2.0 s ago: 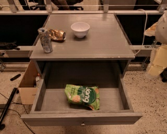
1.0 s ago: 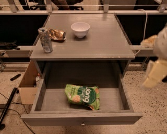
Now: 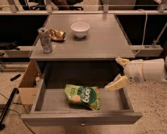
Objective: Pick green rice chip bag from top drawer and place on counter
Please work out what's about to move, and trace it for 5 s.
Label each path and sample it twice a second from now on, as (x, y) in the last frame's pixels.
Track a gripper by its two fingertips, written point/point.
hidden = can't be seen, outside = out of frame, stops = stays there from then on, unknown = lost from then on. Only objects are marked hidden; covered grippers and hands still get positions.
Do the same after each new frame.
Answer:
robot gripper: (105, 89)/(116, 59) (101, 96)/(110, 64) (97, 102)/(104, 69) (89, 108)/(97, 76) (83, 107)/(90, 78) (77, 101)/(85, 75) (73, 101)/(83, 74) (74, 109)/(85, 81) (74, 109)/(85, 82) (74, 109)/(85, 83) (74, 107)/(84, 86)

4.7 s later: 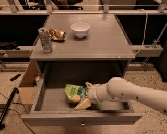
green rice chip bag: (83, 96) (82, 98) (82, 99) (82, 99) (83, 97) (87, 90) (95, 73) (95, 69) (94, 59) (97, 44) (102, 33)
robot gripper: (74, 109)/(86, 83) (74, 106)/(83, 87) (75, 103)/(81, 90) (76, 101)/(82, 90) (77, 99)/(82, 89) (80, 92)/(86, 81) (88, 75)/(94, 63) (88, 71)/(93, 59) (87, 61)/(92, 48) (90, 46)/(94, 33) (95, 34)/(100, 23)

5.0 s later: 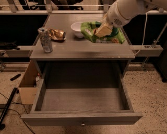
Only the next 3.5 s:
green rice chip bag: (102, 33) (101, 32) (100, 32) (102, 34) (104, 35) (106, 36) (107, 37) (107, 38)
robot gripper: (95, 34)/(100, 23) (95, 34)/(100, 23) (94, 33)/(99, 23) (97, 34)/(102, 25) (99, 35)/(104, 26) (101, 36)/(106, 27) (103, 37)/(108, 28) (103, 37)/(108, 28)

